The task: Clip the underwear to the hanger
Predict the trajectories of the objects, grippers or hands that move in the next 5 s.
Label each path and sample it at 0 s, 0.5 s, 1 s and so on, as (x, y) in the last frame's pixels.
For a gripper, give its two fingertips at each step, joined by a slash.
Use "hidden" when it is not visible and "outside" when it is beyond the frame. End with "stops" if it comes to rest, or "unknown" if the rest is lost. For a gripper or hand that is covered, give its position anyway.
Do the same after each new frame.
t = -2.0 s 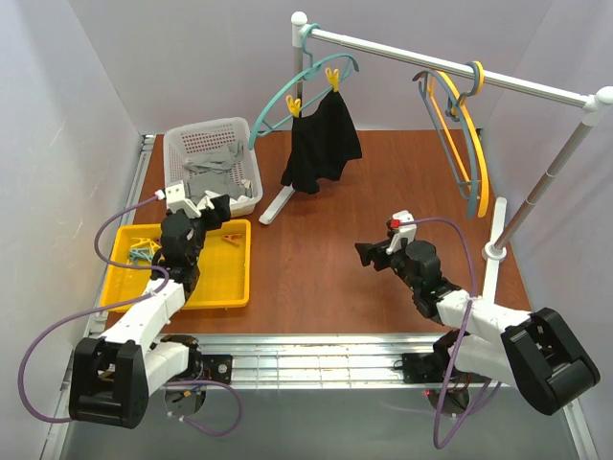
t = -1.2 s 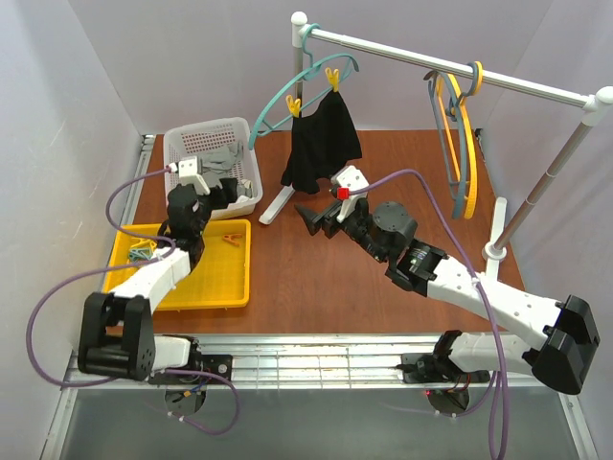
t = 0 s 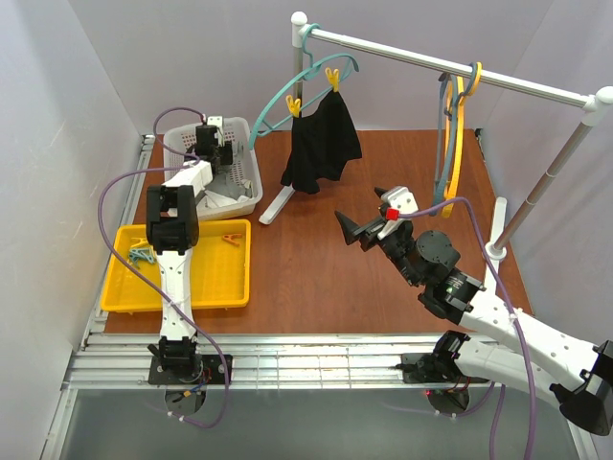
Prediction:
grey underwear: (215, 159) (216, 160) (222, 148) (225, 182) (229, 216) (270, 234) (296, 252) (315, 261) stops
yellow hanger: (457, 137) (455, 136) (453, 135) (454, 136) (455, 137) (457, 137) (458, 136) (453, 133) (444, 130) (423, 123) (450, 121)
grey-blue hanger: (448, 135) (445, 135) (444, 134) (446, 135) (447, 136) (449, 136) (450, 136) (447, 135) (438, 131) (424, 123) (440, 122)
left gripper: (229, 143)/(231, 162) (227, 148)/(229, 156) (216, 126)/(218, 132) (224, 150)/(225, 155) (231, 173)/(232, 179) (272, 206)/(272, 211) (322, 246)/(320, 251) (338, 262)/(334, 272) (315, 247)/(310, 265) (300, 239)/(296, 261) (293, 242)/(290, 256)
right gripper: (336, 212)/(375, 189) (338, 210)/(377, 187) (339, 208)/(379, 187) (340, 210)/(380, 190) (341, 213)/(381, 193) (340, 217)/(377, 201) (348, 218)/(381, 207) (347, 222)/(376, 213) (330, 237)/(355, 227) (325, 249)/(347, 239) (330, 264)/(345, 258)

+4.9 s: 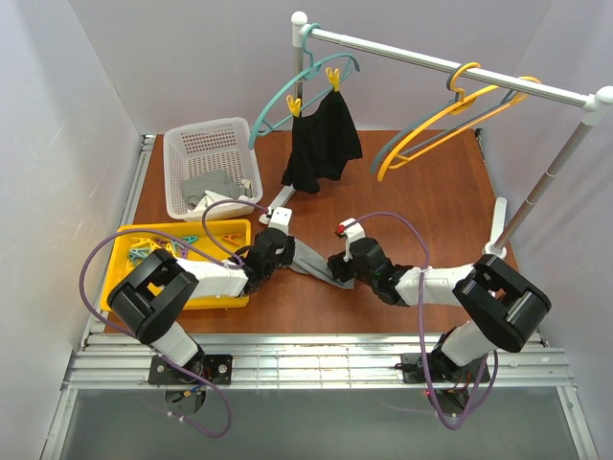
grey underwear: (315, 263) (313, 261) (309, 250) (305, 240) (303, 241) (303, 241) (303, 242) (298, 248) (307, 262) (333, 265) (325, 265)
yellow hanger: (453, 120) (426, 127) (433, 130) (440, 132) (441, 134) (443, 135) (444, 135) (445, 135) (442, 135) stops
grey-blue hanger: (443, 121) (420, 126) (426, 129) (432, 132) (433, 134) (435, 135) (437, 135) (437, 135) (435, 135) (433, 135) (430, 133)
left gripper: (293, 241)/(290, 257) (293, 245)/(291, 253) (295, 222)/(294, 229) (296, 198)/(297, 204) (295, 204)/(296, 210) (293, 207)/(294, 213) (287, 210)/(288, 216) (287, 215)/(288, 221) (307, 225)/(307, 231) (321, 225)/(322, 231) (315, 230)/(315, 236)
right gripper: (329, 263)/(347, 257) (330, 270)/(336, 265) (334, 252)/(340, 247) (338, 233)/(344, 229) (326, 241)/(336, 236) (323, 249)/(331, 244) (330, 247)/(337, 242) (340, 243)/(347, 236) (344, 252)/(351, 242) (345, 253)/(353, 243) (340, 257)/(348, 248)

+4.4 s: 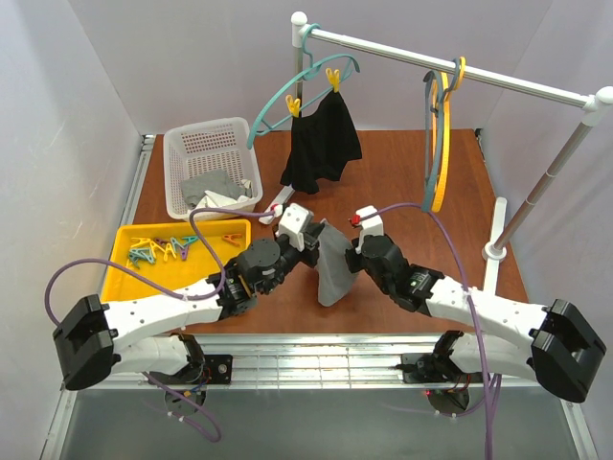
grey underwear: (334, 265) (327, 265) (319, 265) (313, 265) (316, 262) (317, 263) (315, 265) (315, 265) (317, 262) (318, 259) (318, 257)
yellow hanger: (442, 135) (439, 134) (436, 132) (433, 131) (431, 128) stops
grey-blue hanger: (434, 135) (430, 133) (427, 132) (424, 130) (425, 127) stops
left gripper: (322, 224)/(323, 230) (316, 229)/(316, 235) (310, 233)/(310, 240) (304, 236)/(303, 243) (302, 232)/(302, 239) (307, 232)/(307, 239) (307, 237)/(307, 243) (306, 238)/(306, 244) (301, 234)/(301, 241) (297, 231)/(297, 237) (295, 228)/(295, 234)
right gripper: (346, 252)/(354, 241) (341, 256)/(349, 247) (336, 261)/(343, 252) (334, 263)/(340, 255) (340, 256)/(346, 249) (339, 252)/(348, 244) (335, 256)/(345, 249) (335, 261)/(340, 256) (340, 251)/(344, 247) (344, 242)/(349, 239) (348, 235)/(354, 231)

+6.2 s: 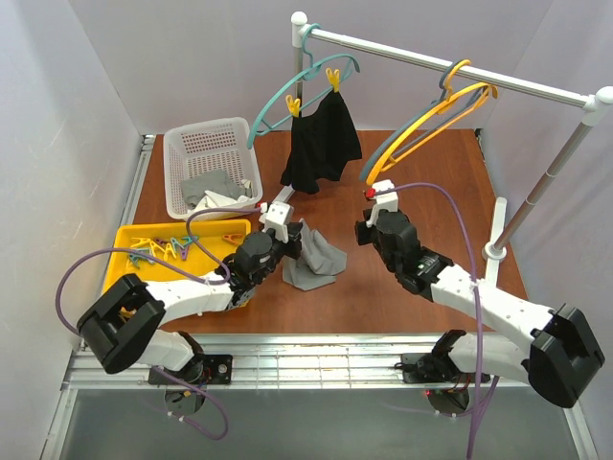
grey underwear: (312, 258) (310, 258) (309, 258) (309, 255) (310, 251) (311, 248) (311, 245) (311, 245) (316, 250) stops
yellow hanger: (436, 125) (432, 121) (431, 120) (431, 122) (432, 125) (432, 128) (435, 130) (434, 131) (436, 132) (438, 132) (447, 137)
grey-blue hanger: (428, 125) (426, 120) (425, 119) (425, 121) (425, 124) (425, 127) (425, 129) (425, 131) (427, 131) (429, 132) (438, 138)
left gripper: (302, 224)/(302, 231) (300, 219)/(296, 238) (298, 233)/(294, 260) (300, 254)/(296, 284) (307, 269)/(300, 297) (313, 284)/(303, 311) (327, 271)/(315, 300) (330, 278)/(322, 301) (333, 290)/(326, 302) (342, 288)/(328, 306) (325, 252)/(307, 279)
right gripper: (356, 225)/(366, 212) (344, 243)/(356, 232) (335, 253)/(345, 244) (331, 250)/(339, 243) (331, 235)/(337, 230) (331, 220)/(336, 217) (331, 216)/(335, 212) (330, 216)/(335, 212) (330, 213)/(335, 210) (330, 209)/(341, 203) (323, 222)/(345, 207)

